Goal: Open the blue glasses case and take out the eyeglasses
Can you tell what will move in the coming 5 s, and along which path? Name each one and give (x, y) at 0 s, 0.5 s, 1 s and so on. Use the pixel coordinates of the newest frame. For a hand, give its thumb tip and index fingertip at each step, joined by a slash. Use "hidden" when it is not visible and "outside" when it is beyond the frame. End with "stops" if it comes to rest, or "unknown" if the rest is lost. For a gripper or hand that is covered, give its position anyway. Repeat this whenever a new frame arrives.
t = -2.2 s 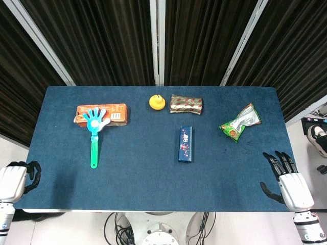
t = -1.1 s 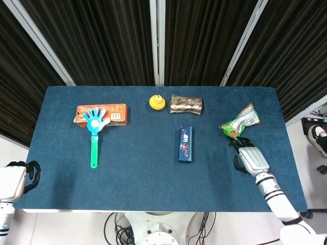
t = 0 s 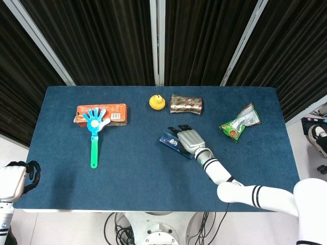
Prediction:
blue glasses case: (177, 145) (174, 150) (174, 150) (174, 149) (175, 150) (184, 153) (189, 152) (189, 148) (189, 147) (191, 141) (192, 140)
right robot hand: (178, 142)/(169, 128) (174, 153)/(162, 138) (180, 157)/(167, 135) (177, 154)/(165, 138) (178, 154)/(169, 142) (188, 154)/(179, 145) (192, 152)/(183, 136) (187, 157)/(174, 130) (179, 162)/(164, 135) (169, 145)/(157, 126) (169, 150)/(156, 135)

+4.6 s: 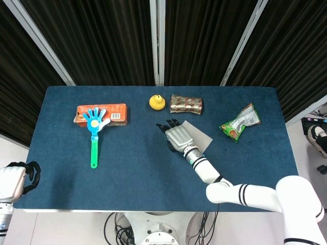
blue glasses case: (192, 140) (192, 140) (202, 142) (202, 142) (195, 149) (190, 154) (190, 154) (190, 154) (189, 153) (186, 149) (184, 146)
thin-framed eyeglasses: hidden hidden hidden (197, 144) (189, 147) (183, 148) (183, 148) (183, 148) (183, 148) (181, 142) (179, 142)
right robot hand: (168, 141)/(156, 125) (170, 152)/(156, 138) (188, 146)/(176, 129) (195, 152)/(182, 127) (179, 150)/(167, 125) (167, 145)/(155, 119) (182, 148)/(171, 131) (181, 145)/(174, 133) (181, 144)/(175, 133) (180, 140)/(174, 129) (179, 139)/(173, 127)

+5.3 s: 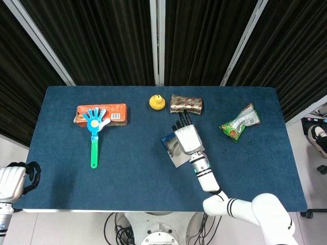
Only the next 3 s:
thin-framed eyeglasses: (179, 145) (189, 160) (189, 161) (189, 161) (182, 164) (170, 170) (151, 180)
right robot hand: (178, 142)/(172, 127) (177, 140)/(170, 127) (184, 151)/(176, 135) (190, 159)/(185, 152) (182, 162)/(179, 158) (167, 164)/(165, 161) (150, 173)/(137, 164)

